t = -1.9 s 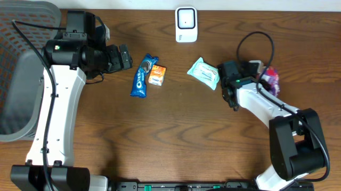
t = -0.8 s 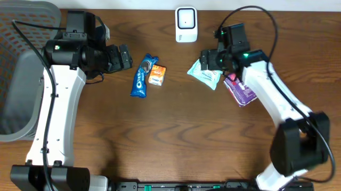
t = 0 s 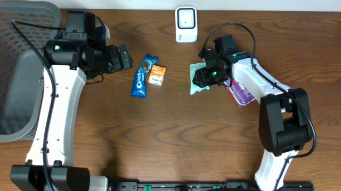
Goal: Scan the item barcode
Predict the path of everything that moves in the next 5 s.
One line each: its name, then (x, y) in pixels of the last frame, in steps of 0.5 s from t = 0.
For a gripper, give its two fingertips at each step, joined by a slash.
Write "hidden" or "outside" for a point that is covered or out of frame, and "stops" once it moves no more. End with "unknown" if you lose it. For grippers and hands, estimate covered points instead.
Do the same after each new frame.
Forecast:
mint green wipes packet: (199, 78) (199, 78) (202, 73) (207, 66) (207, 69) (203, 79) stops
right gripper: (195, 84)/(193, 80) (199, 81)/(197, 76) (202, 77)/(201, 72) (204, 73)/(205, 68) (197, 79)/(200, 71) (189, 80)/(190, 68) (190, 76)/(188, 64) (191, 85)/(189, 73) (198, 72)/(196, 61) (201, 86)/(199, 74) (192, 80)/(191, 69)

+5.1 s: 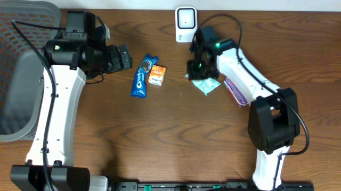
mint green wipes packet: (203, 80) (199, 83) (189, 91) (189, 91) (188, 90) (187, 89) (190, 82) (194, 75) stops
right gripper: (190, 79)/(189, 68) (199, 78)/(197, 68) (194, 88)/(193, 81) (184, 84)/(183, 76) (188, 88)/(186, 83) (191, 93)/(189, 89) (195, 82)/(193, 78) (200, 68)/(198, 63) (199, 69)/(198, 62) (196, 74)/(196, 63) (190, 84)/(190, 71)

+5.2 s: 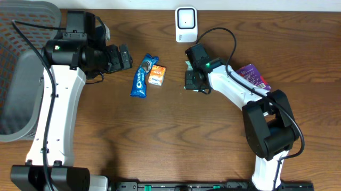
purple packet: (247, 85) (247, 85) (247, 85) (249, 79) (250, 73) (246, 73) (239, 75) (220, 83) (216, 85) stops
right gripper: (187, 88)/(187, 75) (224, 64)/(225, 49) (249, 74)/(252, 60) (252, 74)/(254, 64) (256, 74)/(256, 68) (247, 77)/(247, 73) (228, 83)/(230, 78) (203, 77)/(202, 67) (204, 73)/(204, 59) (194, 83)/(193, 69) (201, 89)/(200, 77)

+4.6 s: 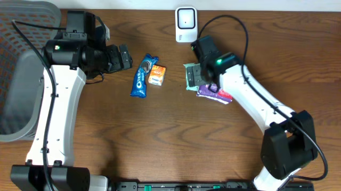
purple packet: (216, 85) (213, 83) (223, 85) (236, 66) (244, 72) (251, 83) (253, 83) (241, 80) (233, 76) stops
right gripper: (191, 86)/(189, 71) (203, 90)/(203, 78) (212, 86)/(210, 76) (239, 64)/(238, 60) (257, 72)/(256, 67) (273, 86)/(271, 80) (283, 83)/(281, 80) (258, 88)/(258, 83) (246, 75)/(245, 71) (221, 67)/(220, 63) (197, 58)/(196, 54)

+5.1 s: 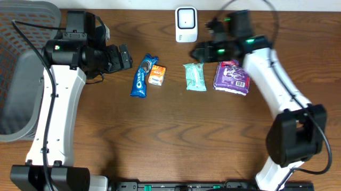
small orange and white pack: (157, 75) (157, 75) (157, 75) (157, 76) (170, 73) hidden hidden hidden (169, 78) stops
right gripper: (192, 57)/(191, 53) (179, 65)/(177, 58) (166, 72)/(164, 64) (159, 77)/(158, 69) (169, 74)/(168, 68) (172, 77)/(173, 69) (169, 77)/(170, 69) (169, 73)/(168, 64) (169, 70)/(166, 59) (167, 72)/(165, 63) (168, 80)/(166, 70)

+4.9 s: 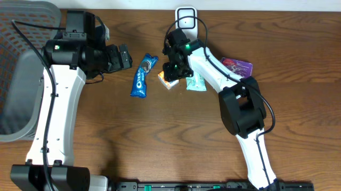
small orange and white pack: (168, 79) (173, 77) hidden hidden (172, 76) (172, 76) hidden hidden hidden (170, 73) (168, 70)
right gripper: (167, 80)/(165, 71) (172, 77)/(169, 69) (169, 81)/(167, 71) (166, 85)/(164, 73) (163, 85)/(160, 73) (169, 72)/(166, 65) (167, 74)/(165, 67) (161, 88)/(158, 76) (165, 86)/(163, 75) (164, 78)/(162, 70) (168, 71)/(167, 67)

